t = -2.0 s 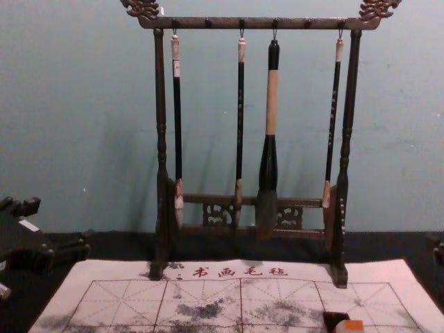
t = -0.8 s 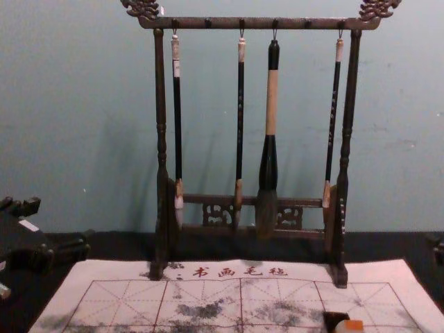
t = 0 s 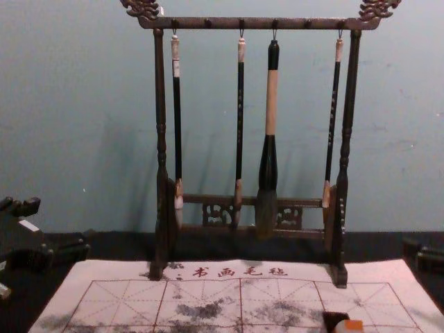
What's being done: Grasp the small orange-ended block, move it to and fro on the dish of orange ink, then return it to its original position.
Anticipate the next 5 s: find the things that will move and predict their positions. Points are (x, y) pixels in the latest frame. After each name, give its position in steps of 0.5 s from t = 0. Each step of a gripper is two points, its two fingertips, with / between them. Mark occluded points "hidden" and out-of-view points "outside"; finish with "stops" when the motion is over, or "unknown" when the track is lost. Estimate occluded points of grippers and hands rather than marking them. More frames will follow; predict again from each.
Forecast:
small orange-ended block: (348, 327) (348, 327) (348, 327) (348, 327) (348, 327) (348, 327) (348, 327) (348, 327) (348, 327) (348, 326) (348, 315)
robot's right gripper: (405, 241)/outside (370, 308)/(383, 248) outside/(355, 288) outside/(342, 283) outside/(338, 279) outside/(337, 288) outside/(339, 289) outside/(338, 293) outside/(337, 308) (340, 329)/(340, 316) (339, 314)/(340, 302)

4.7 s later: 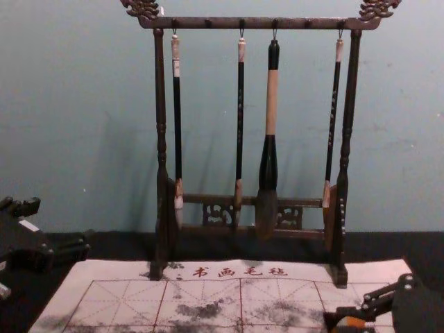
small orange-ended block: (348, 326) (348, 307) (347, 289) (345, 270) (335, 251) (296, 247) (275, 280) (255, 314) (250, 317) (245, 318) (246, 320)
robot's right gripper: (340, 329)/(340, 316) (340, 299)/(340, 288) (341, 273)/(343, 262) (344, 266)/(345, 256) (335, 233)/(337, 225) (280, 218)/(282, 211) (244, 260)/(244, 252) (244, 302)/(243, 293) (239, 307)/(239, 298) (234, 307)/(234, 298) (235, 312)/(235, 303)

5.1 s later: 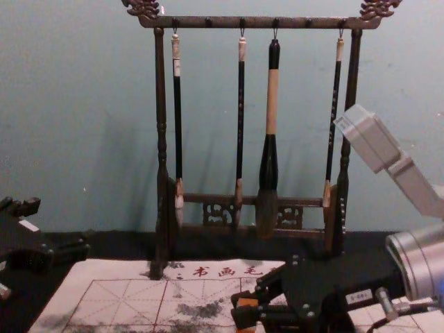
small orange-ended block: (246, 321) (257, 321) (262, 323) (250, 326) (234, 329) (223, 325) (232, 323) (245, 321) (256, 320) (264, 321) (272, 323)
robot's right gripper: (235, 313)/(235, 303) (245, 313)/(245, 303) (255, 319)/(254, 309) (241, 332)/(240, 321) outside/(220, 325) (211, 329)/(211, 319) (218, 317)/(219, 307) (235, 316)/(235, 306) (248, 314)/(248, 304) (254, 315)/(253, 305) (262, 322)/(261, 312)

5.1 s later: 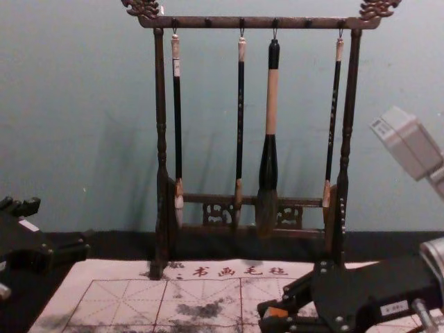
small orange-ended block: (274, 323) (271, 328) (252, 328) (239, 329) (236, 328) (236, 325) (240, 322) (251, 322) (264, 321) (270, 322) (271, 324)
robot's right gripper: (262, 323)/(262, 313) outside/(257, 325) outside/(237, 325) outside/(224, 327) outside/(222, 328) (224, 332)/(223, 320) (230, 322)/(229, 312) (242, 320)/(241, 309) (254, 321)/(253, 310) (260, 323)/(258, 312) (260, 329)/(258, 318)

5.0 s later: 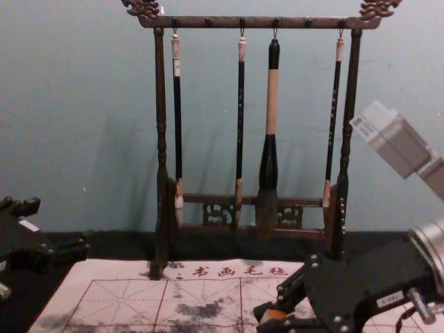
small orange-ended block: (271, 324) (269, 329) (258, 331) (243, 329) (239, 324) (250, 323) (259, 321) (269, 311) (309, 281) (348, 276) (358, 287)
robot's right gripper: (260, 329)/(258, 318) outside/(252, 330) outside outside/(225, 332) (225, 332)/(223, 320) (238, 326)/(236, 314) (252, 324)/(250, 312) (259, 301)/(257, 289) (307, 263)/(304, 251) (349, 261)/(346, 250) (354, 275)/(350, 264)

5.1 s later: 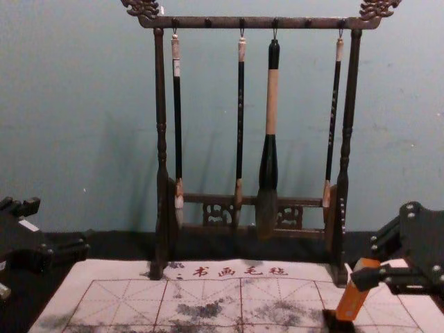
small orange-ended block: (358, 289) (352, 294) (350, 302) (347, 314) (348, 319) (350, 324) stops
robot's right gripper: (353, 277)/(350, 266) (348, 282)/(345, 271) (346, 291)/(343, 280) (339, 309)/(337, 298) (339, 309)/(337, 298) (340, 324)/(331, 285) outside/(328, 267) (332, 211)/(361, 167) (381, 227)/(431, 208) (386, 255)/(438, 240) (386, 253)/(438, 238)

